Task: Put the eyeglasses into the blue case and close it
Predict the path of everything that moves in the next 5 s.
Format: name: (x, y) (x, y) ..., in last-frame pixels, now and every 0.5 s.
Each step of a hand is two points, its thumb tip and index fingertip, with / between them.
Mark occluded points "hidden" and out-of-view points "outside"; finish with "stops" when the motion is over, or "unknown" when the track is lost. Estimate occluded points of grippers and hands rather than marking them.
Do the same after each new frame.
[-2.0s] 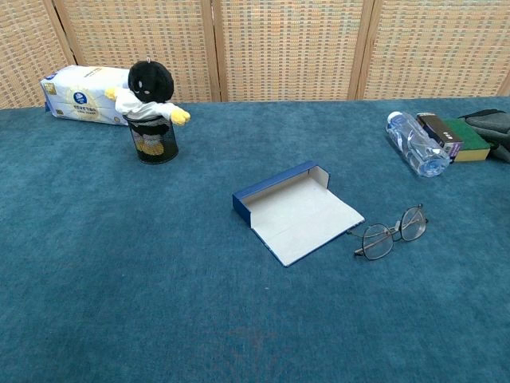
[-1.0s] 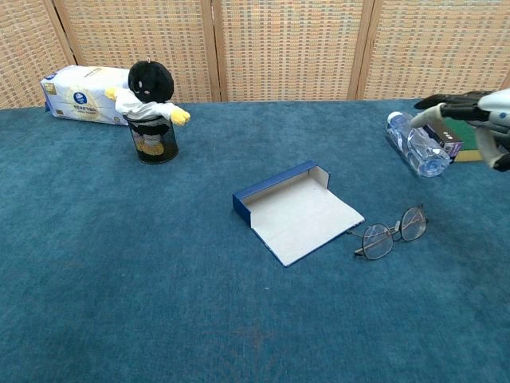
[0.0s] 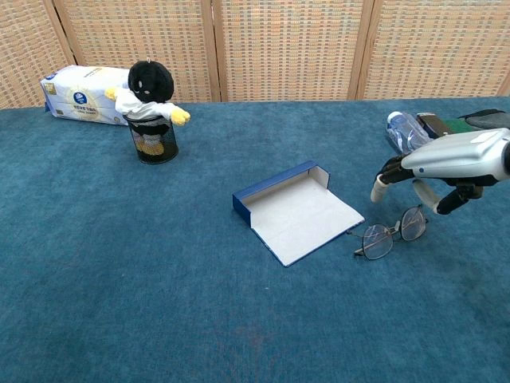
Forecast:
wire-rimmed eyeglasses: (392, 234) (400, 238) (418, 262) stops
five-fingered robot hand: (415, 182)/(375, 200) (448, 193)/(414, 218) (482, 203)/(450, 236) (498, 221)/(436, 174) (446, 245)/(401, 216) (437, 247)/(410, 237) (419, 236)/(404, 232) (407, 245)/(395, 242) (402, 247)/(391, 244) (420, 248)/(398, 234) (443, 258)/(409, 232)

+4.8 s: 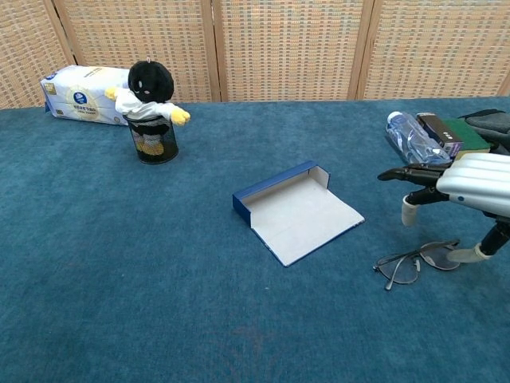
wire-rimmed eyeglasses: (418, 262) (418, 262) (423, 266) (407, 245) (354, 223) (320, 209) (297, 202) (289, 195) (295, 201) stops
five-fingered robot hand: (448, 256)/(408, 224) (437, 261)/(411, 243) (431, 260)/(423, 254) (411, 238)/(407, 234) (359, 216)/(355, 212) (325, 203)/(320, 197) (300, 195)/(295, 191) (290, 189)/(288, 184) (294, 197)/(289, 186) (296, 199)/(279, 175) (298, 193)/(267, 155)

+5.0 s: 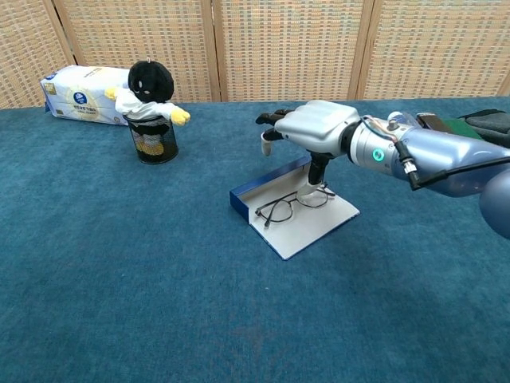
wire-rimmed eyeglasses: (295, 203) (295, 203) (302, 207) (318, 222) (321, 225) (321, 225) (321, 225) (321, 225) (321, 225) (321, 223) (318, 218)
blue glasses case: (292, 205) (292, 205) (301, 212) (317, 229) (320, 231) (320, 231) (320, 231) (320, 231) (320, 231) (319, 229) (316, 219)
five-fingered robot hand: (298, 193)/(267, 155) (291, 169)/(270, 163) (297, 153)/(289, 172) (336, 157)/(333, 182) (360, 177)/(328, 145) (358, 233)/(318, 193) (350, 276)/(311, 240) (343, 282)/(305, 249) (337, 281)/(301, 249) (332, 279)/(302, 252) (327, 258)/(306, 237)

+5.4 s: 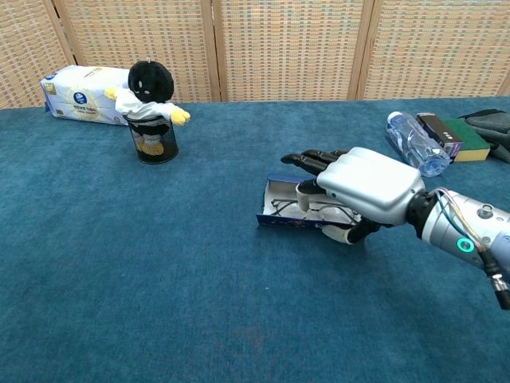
wire-rimmed eyeglasses: (316, 212) (316, 211) (327, 221) (341, 232) (343, 233) (339, 221) (333, 211) (327, 200) (324, 188) (321, 179) (320, 175)
blue glasses case: (315, 205) (315, 205) (327, 216) (341, 231) (345, 234) (340, 223) (335, 210) (329, 199) (326, 189) (322, 181) (322, 175)
five-fingered robot hand: (323, 229)/(305, 210) (325, 228)/(320, 215) (344, 237)/(350, 226) (369, 247)/(379, 236) (373, 254)/(382, 243) (367, 243)/(376, 233) (356, 225)/(365, 216) (347, 211)/(355, 203) (339, 196)/(348, 188) (332, 185)/(340, 177) (331, 177)/(321, 153)

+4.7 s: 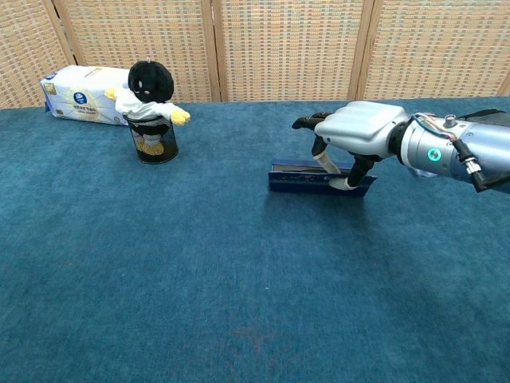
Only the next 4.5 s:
blue glasses case: (320, 178) (322, 173) (323, 170) (322, 168) (321, 169) stops
five-fingered robot hand: (329, 182)/(337, 173) (332, 174)/(310, 140) (333, 168)/(296, 124) (331, 164)/(299, 120) (335, 162)/(305, 119) (333, 147)/(304, 102) (340, 183)/(302, 132) (337, 195)/(301, 144) (325, 184)/(308, 153) (331, 182)/(297, 125)

